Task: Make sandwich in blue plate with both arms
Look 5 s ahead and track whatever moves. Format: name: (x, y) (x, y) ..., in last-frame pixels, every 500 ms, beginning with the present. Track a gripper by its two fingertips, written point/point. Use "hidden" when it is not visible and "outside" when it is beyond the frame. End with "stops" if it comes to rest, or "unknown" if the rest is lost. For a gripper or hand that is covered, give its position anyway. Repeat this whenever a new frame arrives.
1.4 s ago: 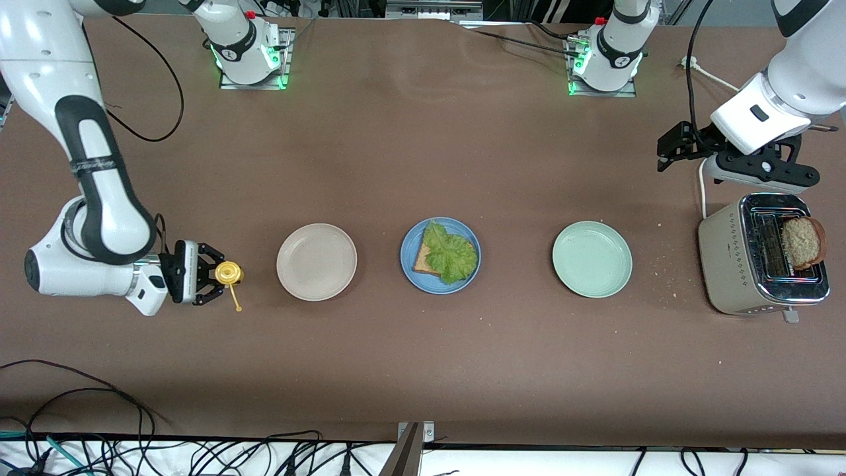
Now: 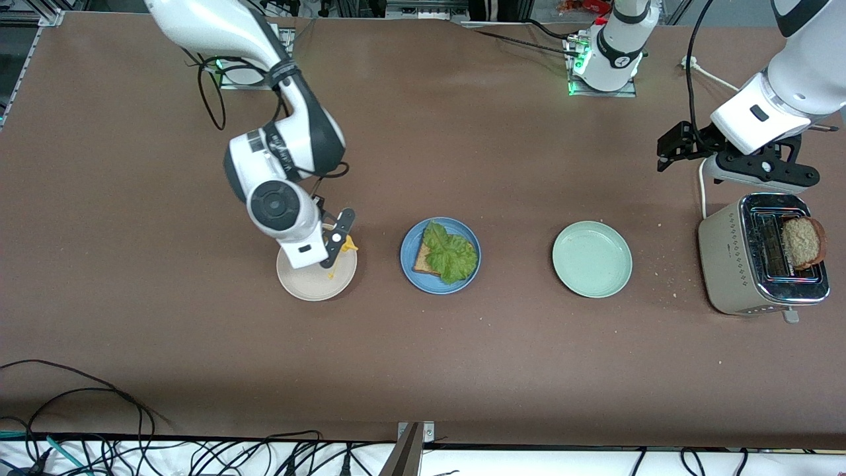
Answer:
yellow mustard bottle: (344, 243) (354, 234) (365, 225) (375, 217) (371, 220) (336, 242) (316, 259) (289, 270) (240, 270) (235, 271) (246, 274)
robot's right gripper: (307, 233)/(310, 227) (325, 218)/(328, 213) (348, 215)/(351, 210) (364, 216)/(367, 211) (361, 218)/(364, 214) (332, 235)/(336, 230) (293, 250)/(296, 244) (270, 258)/(271, 251) (242, 264)/(242, 258) (244, 268)/(243, 262) (256, 272)/(255, 266)

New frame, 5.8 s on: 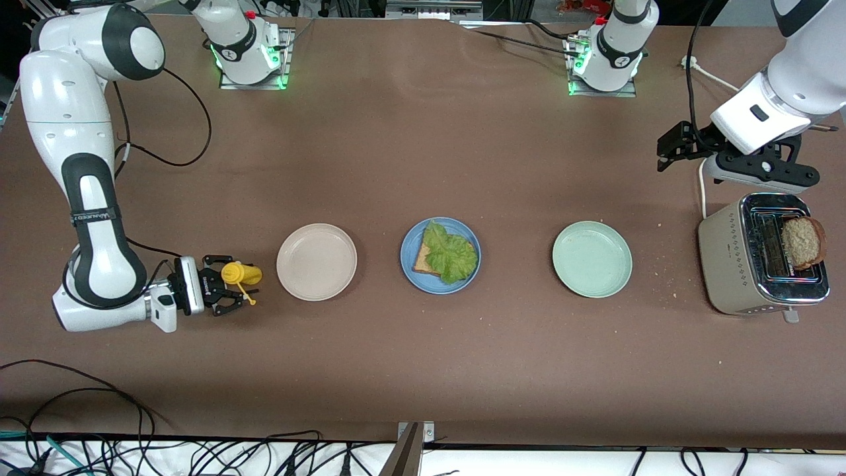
robot's left gripper: (661, 166)/(713, 178) (661, 167)/(713, 178) (661, 167)/(713, 178) (666, 165)/(717, 175) (691, 172)/(744, 180) (749, 208)/(798, 212) (782, 236)/(825, 240) (805, 240)/(842, 243) (799, 239)/(813, 241) (810, 237)/(815, 237) (839, 220)/(843, 220)
robot's right gripper: (256, 289)/(251, 266) (247, 299)/(240, 264) (228, 299)/(220, 264) (199, 298)/(192, 262) (158, 294)/(158, 253) (140, 271)/(154, 228) (125, 243)/(156, 208) (132, 209)/(174, 186) (113, 171)/(164, 158) (51, 168)/(105, 164) (63, 166)/(117, 166)

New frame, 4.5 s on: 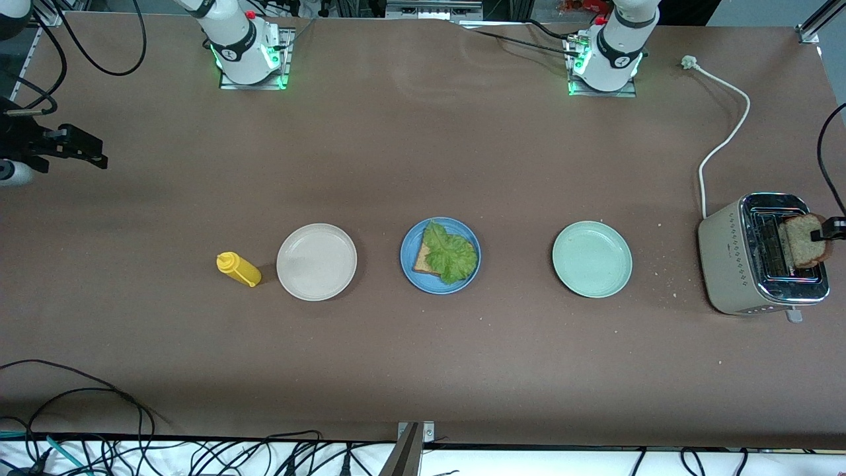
toasted bread slice: (804, 242) (805, 232) (682, 220) (555, 214) (472, 229) (440, 241) stops
robot's left gripper: (813, 236)/(819, 237) (835, 219)/(839, 220) (727, 222)/(731, 225) (563, 203)/(565, 205) (476, 225)/(478, 227) (450, 241)/(452, 243) (449, 240)/(458, 248) (476, 247)/(495, 265) (542, 249)/(567, 273) (601, 218)/(644, 242) (645, 184)/(698, 202)
robot's right gripper: (49, 167)/(103, 164) (65, 166)/(119, 166) (57, 165)/(112, 165) (51, 169)/(107, 169) (54, 187)/(111, 187) stops

